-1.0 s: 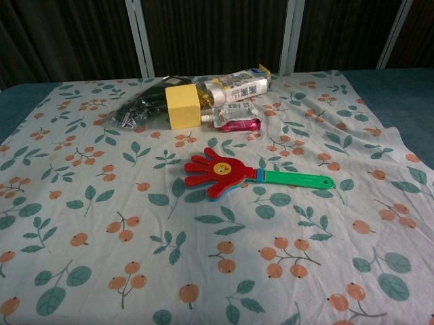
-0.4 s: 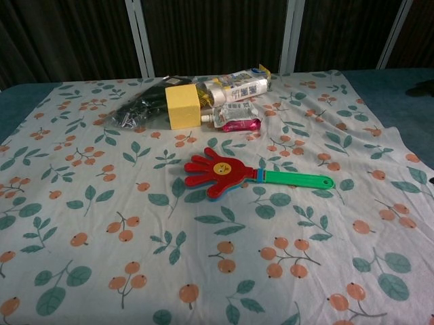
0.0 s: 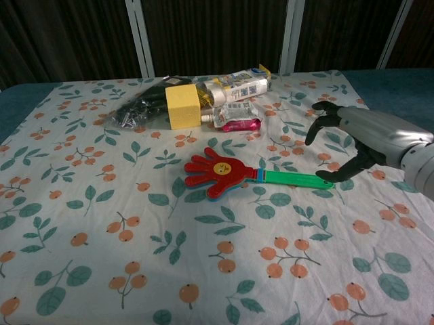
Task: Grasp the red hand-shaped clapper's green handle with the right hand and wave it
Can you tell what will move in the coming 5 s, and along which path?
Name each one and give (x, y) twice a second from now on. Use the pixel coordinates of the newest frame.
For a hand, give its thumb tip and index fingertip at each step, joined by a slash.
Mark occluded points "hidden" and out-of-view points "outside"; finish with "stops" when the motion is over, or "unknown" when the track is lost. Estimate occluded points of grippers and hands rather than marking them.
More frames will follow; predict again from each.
red hand-shaped clapper with green handle: (248, 175) (248, 175) (248, 175) (248, 175) (248, 173) (247, 168) (242, 157) (231, 137) (241, 45) (275, 5) (186, 87)
right robot hand: (316, 173)/(307, 144) (282, 181)/(277, 160) (276, 184)/(273, 167) (277, 187)/(274, 170) (275, 184)/(274, 170) (273, 177)/(273, 164) (269, 167)/(269, 154) (260, 150)/(261, 135) (271, 83)/(273, 64) (291, 43)/(294, 18) (240, 117)/(240, 95)

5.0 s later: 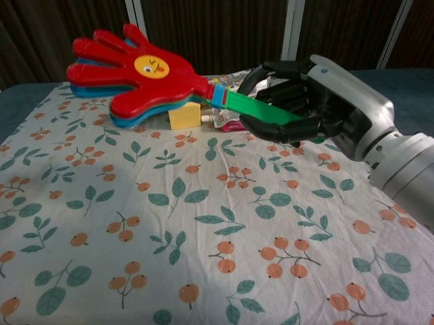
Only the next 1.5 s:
red hand-shaped clapper with green handle: (186, 87) (364, 54) (268, 109) (236, 162)
right robot hand: (240, 117)/(240, 95) (328, 5)/(332, 0) (280, 102)/(281, 89) (270, 163)/(259, 135)

